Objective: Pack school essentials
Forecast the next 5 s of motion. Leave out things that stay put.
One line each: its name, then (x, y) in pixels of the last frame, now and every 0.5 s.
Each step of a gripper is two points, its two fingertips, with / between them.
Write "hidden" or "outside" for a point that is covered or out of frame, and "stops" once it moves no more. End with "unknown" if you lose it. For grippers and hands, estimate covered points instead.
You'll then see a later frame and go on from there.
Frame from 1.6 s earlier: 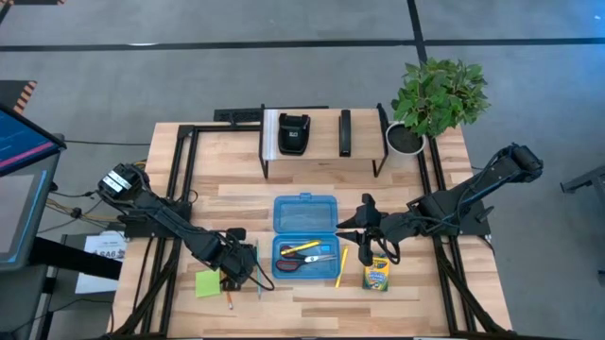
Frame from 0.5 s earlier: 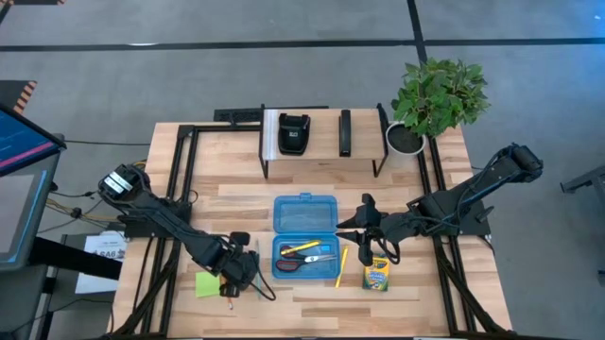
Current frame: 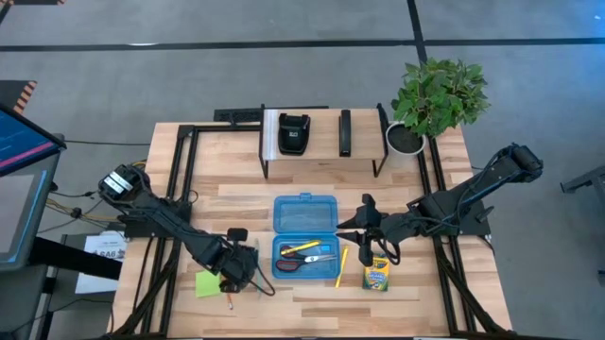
robot's left gripper: (246, 259)/(246, 265) (250, 249)/(248, 272) (247, 254)/(245, 270) (245, 262)/(245, 264) (250, 258)/(250, 259) (287, 262)/(286, 265) (291, 255)/(288, 268) (284, 250)/(280, 267) (260, 248)/(264, 261) (255, 251)/(262, 260) (249, 257)/(255, 263)

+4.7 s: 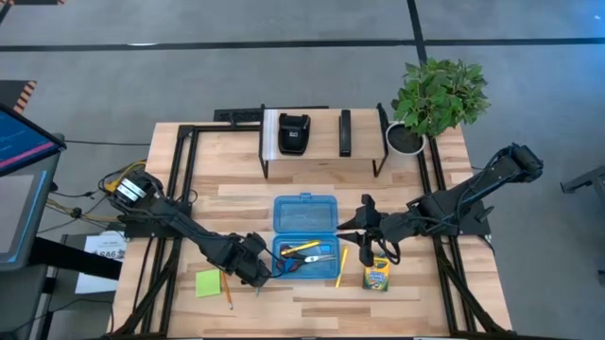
teal pencil: (258, 268) (251, 264) (246, 263) hidden hidden hidden hidden hidden hidden (307, 271) (307, 271)
orange pencil: (225, 281) (225, 281) (218, 283) (211, 277) stops
robot's left gripper: (253, 256)/(261, 265) (245, 259)/(249, 264) (244, 261)/(244, 261) (242, 246)/(242, 246) (277, 252)/(277, 252) (306, 262)/(306, 262) (308, 259)/(308, 259) (305, 251)/(303, 261) (283, 250)/(283, 260) (268, 250)/(266, 261) (265, 250)/(263, 260)
robot's right gripper: (337, 236)/(338, 228) (336, 236)/(337, 228) (336, 236)/(337, 228) (336, 235)/(337, 227) (336, 234)/(337, 226) (336, 234)/(337, 226) (336, 234)/(337, 226) (336, 234)/(337, 226) (338, 238)/(338, 230) (343, 249)/(342, 240) (339, 259)/(338, 247)

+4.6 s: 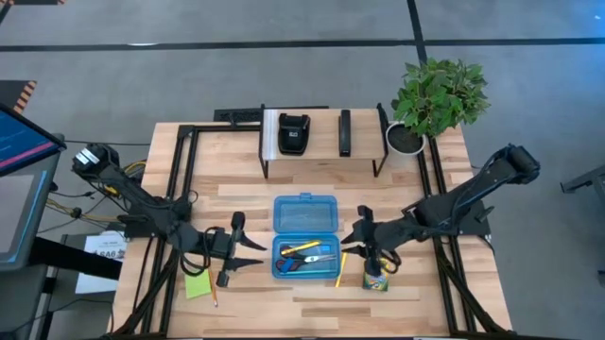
yellow pen: (341, 266) (341, 266) (341, 266) (341, 266) (340, 265) hidden hidden (308, 251) (308, 255) stops
robot's left gripper: (266, 250)/(264, 260) (265, 250)/(263, 260) (266, 250)/(263, 260) (266, 250)/(263, 260) (266, 250)/(263, 260) (266, 250)/(263, 260) (265, 251)/(263, 261) (266, 251)/(263, 261) (265, 251)/(263, 261) (240, 247)/(242, 254) (212, 267)/(211, 274)
robot's right gripper: (342, 251)/(341, 243) (339, 260)/(338, 248) (343, 264)/(340, 251) (345, 267)/(341, 253) (352, 266)/(349, 257) (356, 263)/(355, 263) (333, 267)/(332, 265) (313, 248)/(312, 246) (314, 257)/(312, 242) (330, 261)/(329, 248) (331, 265)/(330, 252)

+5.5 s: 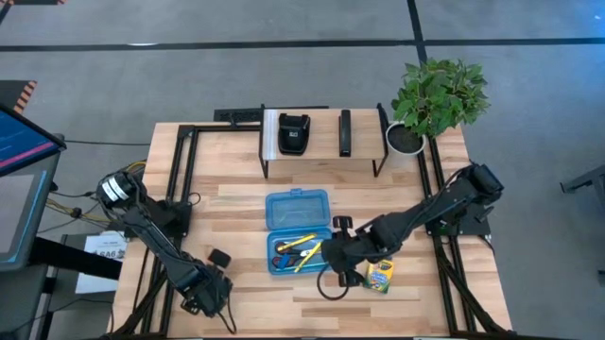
robot's left gripper: (215, 282)/(212, 288) (224, 279)/(220, 284) (229, 277)/(225, 282) (236, 274)/(232, 280) (256, 265)/(252, 269) (262, 260)/(258, 264) (258, 264)/(253, 268) (254, 267)/(254, 267) (249, 269)/(249, 269) (265, 276)/(265, 276) (301, 254)/(301, 254)
robot's right gripper: (330, 261)/(329, 248) (329, 261)/(329, 248) (329, 261)/(329, 248) (329, 261)/(328, 248) (328, 261)/(328, 249) (328, 261)/(327, 249) (328, 261)/(327, 249) (329, 263)/(329, 251) (327, 261)/(327, 249) (330, 259)/(329, 248) (345, 248)/(344, 235)

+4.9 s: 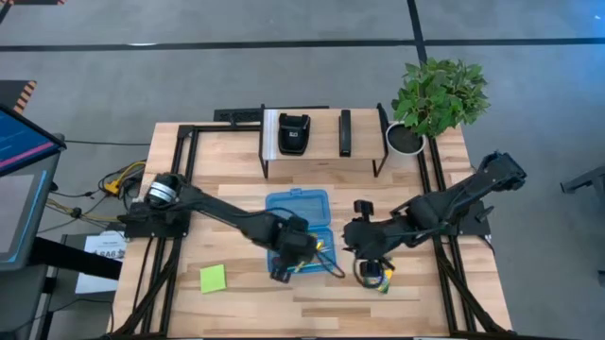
green sticky note pad: (213, 279) (213, 279) (213, 279) (213, 279) (213, 279) (213, 279) (212, 278) (212, 278) (223, 277) (274, 259) (292, 256)
robot's left gripper: (298, 255)/(298, 255) (298, 251)/(297, 255) (286, 251)/(284, 259) (248, 265)/(247, 274) (226, 275)/(227, 291) (215, 279)/(216, 296) (213, 277)/(215, 292) (212, 284)/(213, 286) (222, 281)/(222, 281) (270, 264)/(270, 264) (289, 261)/(288, 264)
robot's right gripper: (343, 249)/(343, 237) (346, 249)/(345, 237) (346, 252)/(345, 239) (342, 254)/(342, 242) (338, 253)/(338, 240) (336, 253)/(336, 240) (335, 251)/(335, 238) (335, 251)/(335, 239) (334, 250)/(334, 237) (331, 244)/(332, 232) (331, 245)/(332, 232)

